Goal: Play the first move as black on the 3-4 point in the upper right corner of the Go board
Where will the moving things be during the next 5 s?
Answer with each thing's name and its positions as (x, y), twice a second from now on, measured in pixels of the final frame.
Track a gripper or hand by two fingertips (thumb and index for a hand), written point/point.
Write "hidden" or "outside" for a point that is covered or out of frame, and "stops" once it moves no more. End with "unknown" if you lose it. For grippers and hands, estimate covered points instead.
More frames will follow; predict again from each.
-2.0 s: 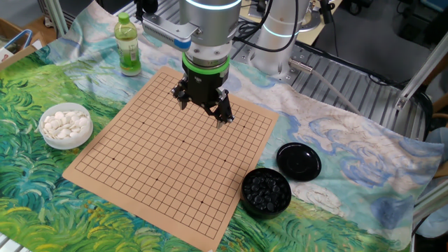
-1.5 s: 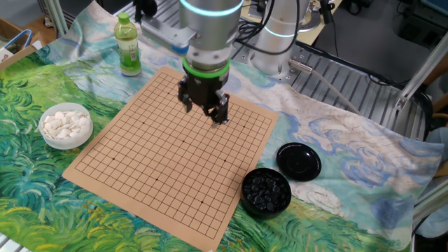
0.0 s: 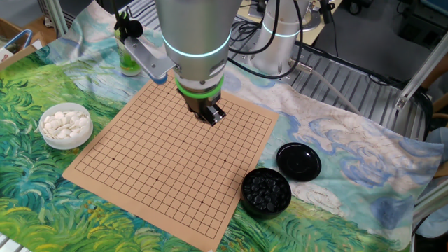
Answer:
human hand: outside outside outside (409, 41)/(391, 47) (401, 24)/(402, 38) outside outside outside outside outside outside
gripper: (202, 119)/(202, 119) (203, 120)/(203, 120) (201, 119)/(201, 119) (194, 120)/(194, 120) (185, 122)/(185, 122) (195, 122)/(195, 122) (216, 122)/(216, 122) (233, 126)/(233, 126) (243, 134)/(243, 134) (243, 145)/(243, 145) (238, 151)/(238, 151)

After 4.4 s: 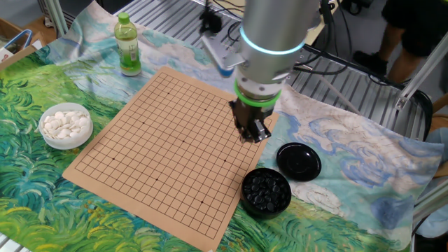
gripper: (245, 142)/(245, 142) (239, 151)/(239, 151) (233, 154)/(233, 154) (233, 152)/(233, 152) (233, 153)/(233, 153) (233, 154)/(233, 154) (239, 154)/(239, 154) (260, 163)/(260, 163) (262, 171)/(262, 171) (267, 179)/(267, 179) (273, 180)/(273, 180)

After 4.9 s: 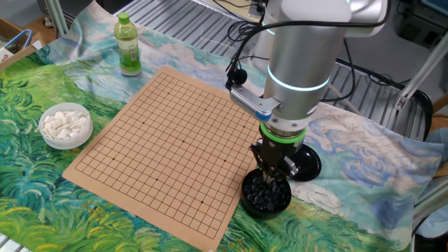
gripper: (272, 181)/(272, 181) (273, 181)/(273, 181) (275, 183)/(275, 183) (274, 185)/(274, 185) (272, 187)/(272, 187) stops

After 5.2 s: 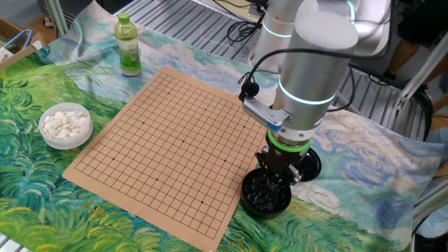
gripper: (276, 185)/(276, 185) (275, 187)/(275, 187) (277, 192)/(271, 187) (275, 196)/(269, 191) (275, 201)/(270, 196) (274, 202)/(269, 197) (275, 202)/(269, 197) (272, 200)/(271, 200) (274, 197)/(274, 197) (273, 198)/(273, 198) (280, 202)/(269, 192)

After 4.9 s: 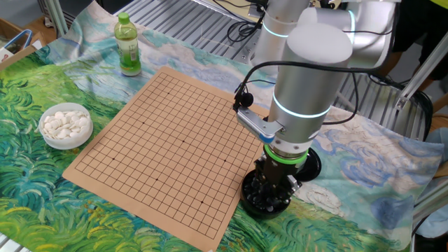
gripper: (280, 202)/(269, 192) (283, 200)/(272, 190) (281, 200)/(272, 192) (277, 196)/(276, 196) (279, 194)/(278, 194) (280, 194)/(279, 193) (279, 195)/(278, 194) (283, 199)/(273, 191) (282, 205)/(270, 194) (276, 203)/(270, 198) (273, 203)/(268, 198)

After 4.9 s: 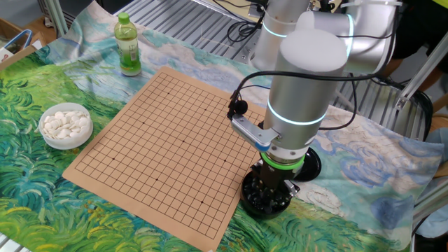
gripper: (274, 203)/(268, 198) (273, 202)/(268, 197) (273, 203)/(267, 198) (271, 201)/(270, 200) (272, 199)/(272, 199) (281, 198)/(273, 191) (286, 197)/(274, 187) (283, 195)/(277, 190) (281, 195)/(275, 190) (276, 191)/(270, 186) (274, 192)/(268, 187)

